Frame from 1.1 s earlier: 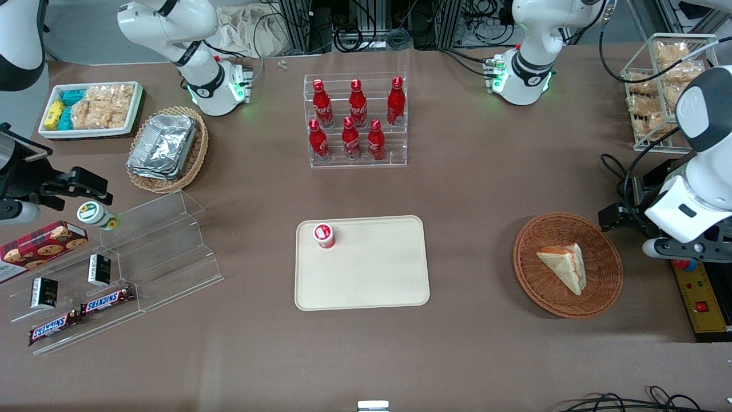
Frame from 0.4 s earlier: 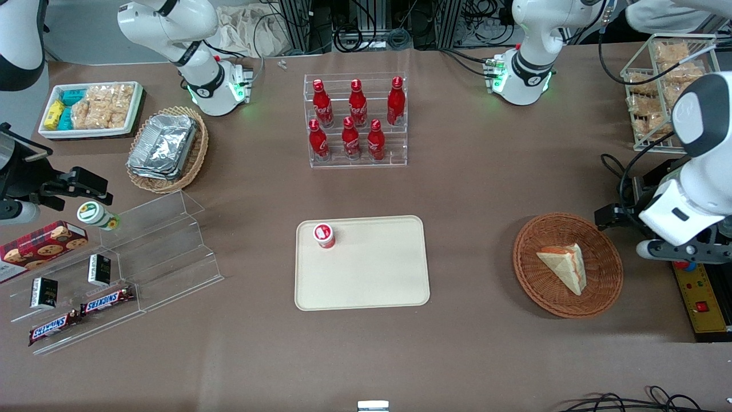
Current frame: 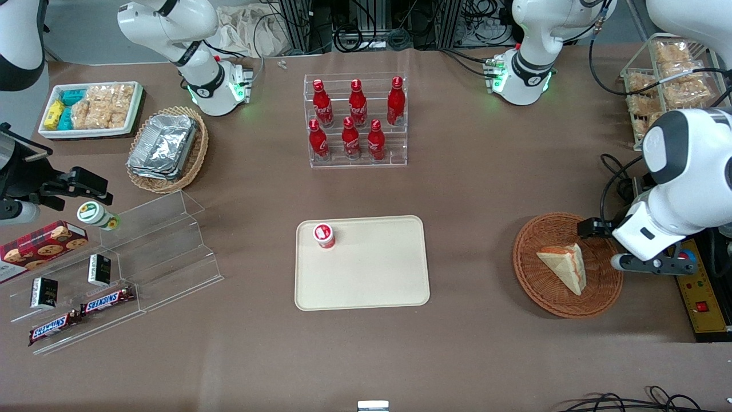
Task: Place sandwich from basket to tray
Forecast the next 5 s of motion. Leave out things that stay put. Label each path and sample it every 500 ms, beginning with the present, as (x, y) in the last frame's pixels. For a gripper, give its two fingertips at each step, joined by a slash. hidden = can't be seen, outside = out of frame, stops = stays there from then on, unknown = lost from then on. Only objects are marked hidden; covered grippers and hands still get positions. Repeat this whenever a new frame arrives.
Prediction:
triangular wrapped sandwich: (566, 265) (566, 265) (566, 265) (566, 265) (566, 265) (566, 266) (568, 263) (567, 246) (524, 235) (453, 238) (401, 253)
gripper: (582, 237)/(622, 240) (571, 239)/(609, 241) (564, 252)/(600, 251) (557, 256)/(590, 253) (555, 264)/(586, 259) (558, 267)/(579, 260) (569, 264)/(573, 262) (586, 244)/(589, 242) (518, 229)/(522, 227) (444, 220)/(448, 220) (395, 237)/(399, 238)

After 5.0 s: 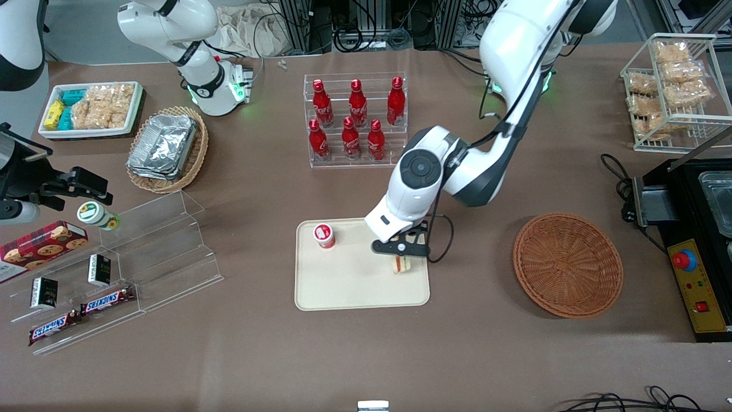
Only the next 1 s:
gripper: (394, 238)/(398, 238) (396, 242)/(401, 243) (393, 247)/(419, 248)

